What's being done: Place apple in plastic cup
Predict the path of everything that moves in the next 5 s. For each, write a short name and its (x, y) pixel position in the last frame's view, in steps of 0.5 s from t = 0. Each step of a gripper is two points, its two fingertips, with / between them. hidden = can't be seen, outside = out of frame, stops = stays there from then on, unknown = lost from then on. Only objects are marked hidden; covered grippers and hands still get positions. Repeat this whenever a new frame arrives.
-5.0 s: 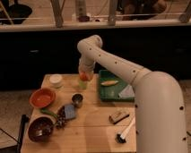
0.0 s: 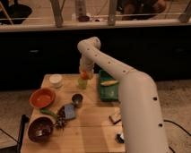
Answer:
robot's right gripper: (86, 78)/(84, 76) (87, 78)/(84, 76) (88, 78)/(84, 75) (87, 78)/(84, 76) (89, 79)/(83, 75) (89, 78)/(83, 75) (90, 79)/(83, 74) (90, 79)/(83, 74) (90, 79)/(83, 75) (90, 79)/(83, 74) (86, 77)/(84, 76)

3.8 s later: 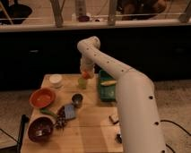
red apple: (86, 75) (86, 75) (85, 74) (84, 74) (83, 74) (82, 74) (83, 77) (83, 80) stops
robot's right gripper: (90, 79)/(83, 74) (90, 78)/(83, 75) (89, 78)/(84, 75) (85, 77)/(84, 76) (90, 80)/(78, 73) (91, 80)/(76, 72) stops

